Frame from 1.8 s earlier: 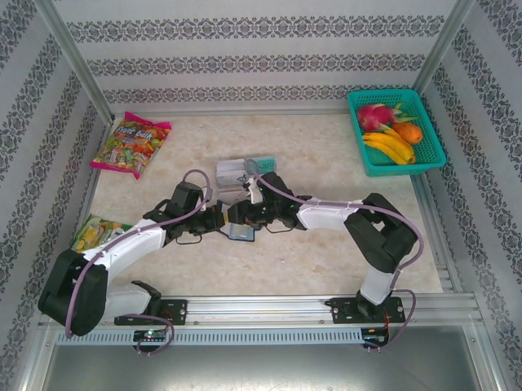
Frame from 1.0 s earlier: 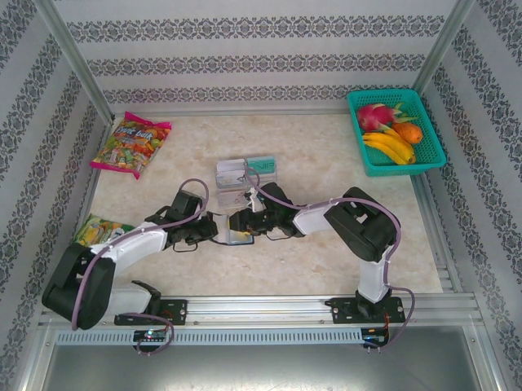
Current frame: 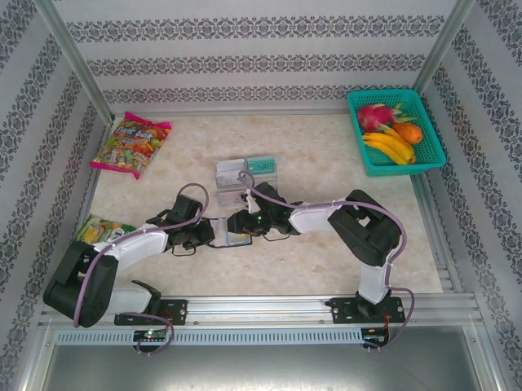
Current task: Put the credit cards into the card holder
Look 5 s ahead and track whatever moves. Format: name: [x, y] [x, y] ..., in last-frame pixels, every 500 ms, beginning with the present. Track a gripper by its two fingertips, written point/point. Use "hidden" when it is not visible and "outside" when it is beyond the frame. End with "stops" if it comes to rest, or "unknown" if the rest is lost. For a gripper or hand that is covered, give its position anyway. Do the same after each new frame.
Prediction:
dark blue card holder wallet: [230, 232] [230, 232] [230, 232] [229, 232] [228, 231] [228, 232] [228, 233] [228, 234] [219, 233] stops
robot's left gripper: [210, 237]/[211, 237] [211, 237]/[212, 237] [210, 237]/[211, 237] [210, 234]/[211, 234] [210, 234]/[211, 234] [210, 235]/[211, 234] [210, 238]/[211, 238] [210, 239]/[211, 239] [201, 237]/[202, 236] stops
robot's right gripper: [229, 229]/[238, 230] [232, 231]/[243, 232] [241, 187]/[252, 187] [250, 174]/[260, 168] [238, 182]/[246, 172] [231, 179]/[238, 168] [231, 177]/[237, 166] [233, 175]/[238, 167] [230, 181]/[236, 172] [228, 198]/[233, 189] [227, 193]/[230, 185]

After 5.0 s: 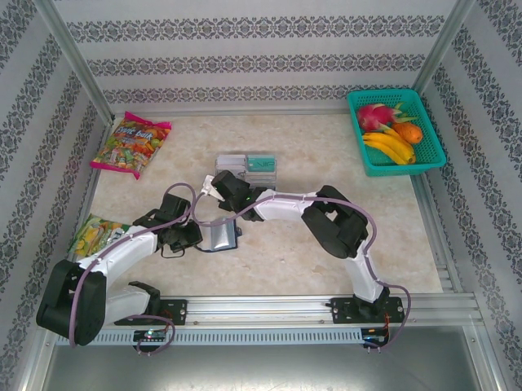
pale pink credit card: hidden hidden hidden hidden hidden [230, 187] [230, 187] [229, 187] [226, 191] [231, 184] [235, 178]
robot's left gripper: [198, 239]/[199, 239] [199, 239]/[200, 239] [199, 240]/[200, 239] [199, 240]/[200, 240] [200, 240]/[201, 240] [200, 240]/[201, 240] [201, 241]/[202, 240] [201, 240]/[202, 240] [203, 240]/[204, 240] [193, 238]/[209, 231] [207, 203]/[218, 196]
robot's right gripper: [227, 193]/[230, 185] [226, 189]/[228, 184] [225, 184]/[225, 184] [229, 186]/[229, 186] [227, 184]/[227, 184] [229, 181]/[229, 181] [226, 178]/[226, 178] [225, 180]/[225, 180] [228, 186]/[228, 186] [230, 187]/[230, 187] [242, 173]/[242, 173]

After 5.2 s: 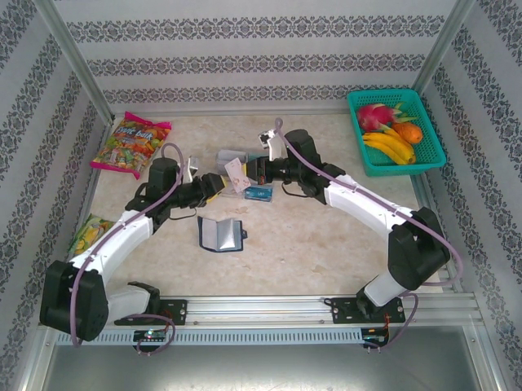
pale pink credit card: [237, 175] [236, 171] [235, 169] [235, 168] [234, 168] [233, 169] [230, 188] [228, 219] [242, 234] [252, 232] [249, 227]
robot's left gripper: [220, 191]/[227, 184] [227, 175]/[231, 169] [231, 170]/[232, 166] [230, 166]/[230, 166] [229, 167]/[229, 167] [229, 168]/[229, 168] [223, 178]/[228, 171] [199, 214]/[212, 207] [196, 233]/[206, 227] [199, 236]/[205, 233] [204, 234]/[205, 233]
robot's right gripper: [243, 169]/[243, 169] [241, 165]/[242, 165] [240, 163]/[240, 163] [241, 162]/[243, 162] [238, 166]/[242, 168] [237, 169]/[237, 169] [237, 172]/[237, 172] [226, 223]/[226, 223] [244, 238]/[244, 238] [255, 232]/[255, 232] [252, 230]/[252, 230]

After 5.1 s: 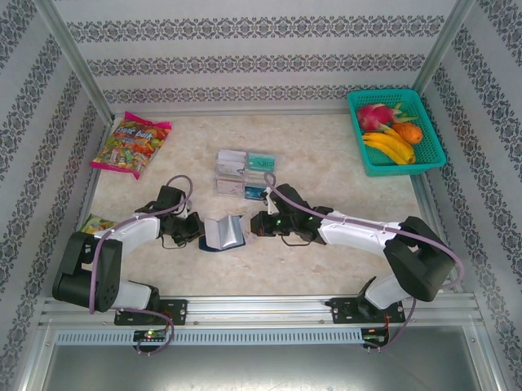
pale pink credit card: [249, 226] [242, 227] [234, 229] [224, 232] [221, 233] [224, 234] [229, 232] [236, 227] [230, 228] [231, 228] [235, 229]
robot's left gripper: [204, 234]/[205, 233] [204, 234]/[205, 233] [205, 233]/[206, 232] [207, 232]/[208, 231] [201, 234]/[214, 227] [201, 233]/[210, 227] [205, 237]/[206, 236] stops
robot's right gripper: [251, 228]/[251, 228] [245, 227]/[245, 227] [233, 230]/[233, 230] [227, 234]/[227, 234] [225, 236]/[225, 236] [226, 236]/[226, 236] [235, 233]/[235, 233] [237, 227]/[237, 227] [232, 228]/[232, 228] [237, 227]/[237, 227] [239, 228]/[239, 228]

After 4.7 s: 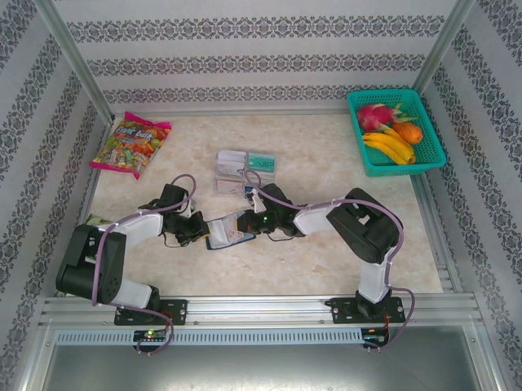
robot's left gripper: [208, 235]/[209, 234] [208, 234]/[209, 234] [208, 234]/[209, 234] [208, 234]/[208, 234] [208, 234]/[208, 234] [206, 234]/[207, 234] [206, 229]/[206, 229] [206, 225]/[207, 225] [207, 223]/[208, 222] [208, 223]/[209, 223] [207, 227]/[208, 227]
robot's right gripper: [237, 227]/[237, 227] [240, 229]/[240, 229] [236, 229]/[236, 229] [233, 227]/[233, 227] [232, 229]/[232, 229] [245, 223]/[245, 223] [229, 223]/[229, 223] [231, 225]/[231, 225] [221, 225]/[221, 225] [222, 224]/[222, 224] [233, 219]/[233, 219]

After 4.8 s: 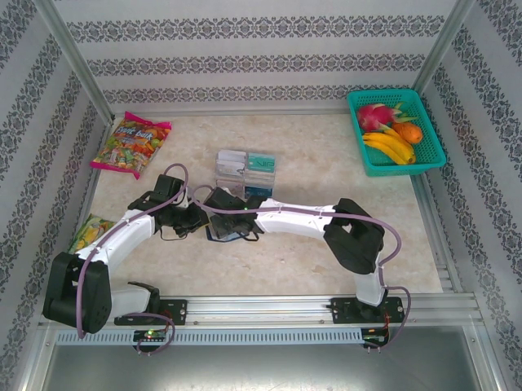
dark blue card holder wallet: [226, 224] [226, 225] [226, 227] [227, 227] [227, 226] [227, 226] [226, 226] [226, 226] [224, 227] [220, 230] [217, 231]
robot's left gripper: [208, 223]/[209, 223] [207, 237]/[207, 237] [207, 232]/[207, 231] [208, 226]/[208, 226] [208, 226]/[209, 225] [208, 225]/[209, 225] [208, 225]/[209, 225] [208, 225]/[209, 225] [207, 227]/[208, 226] [203, 229]/[205, 228] [200, 236]/[200, 235]
robot's right gripper: [224, 222]/[224, 222] [240, 217]/[240, 217] [227, 228]/[227, 228] [219, 227]/[219, 227] [221, 226]/[221, 226] [221, 224]/[221, 224] [222, 219]/[222, 219] [221, 224]/[221, 224] [219, 226]/[219, 226] [217, 228]/[217, 228] [216, 229]/[216, 229]

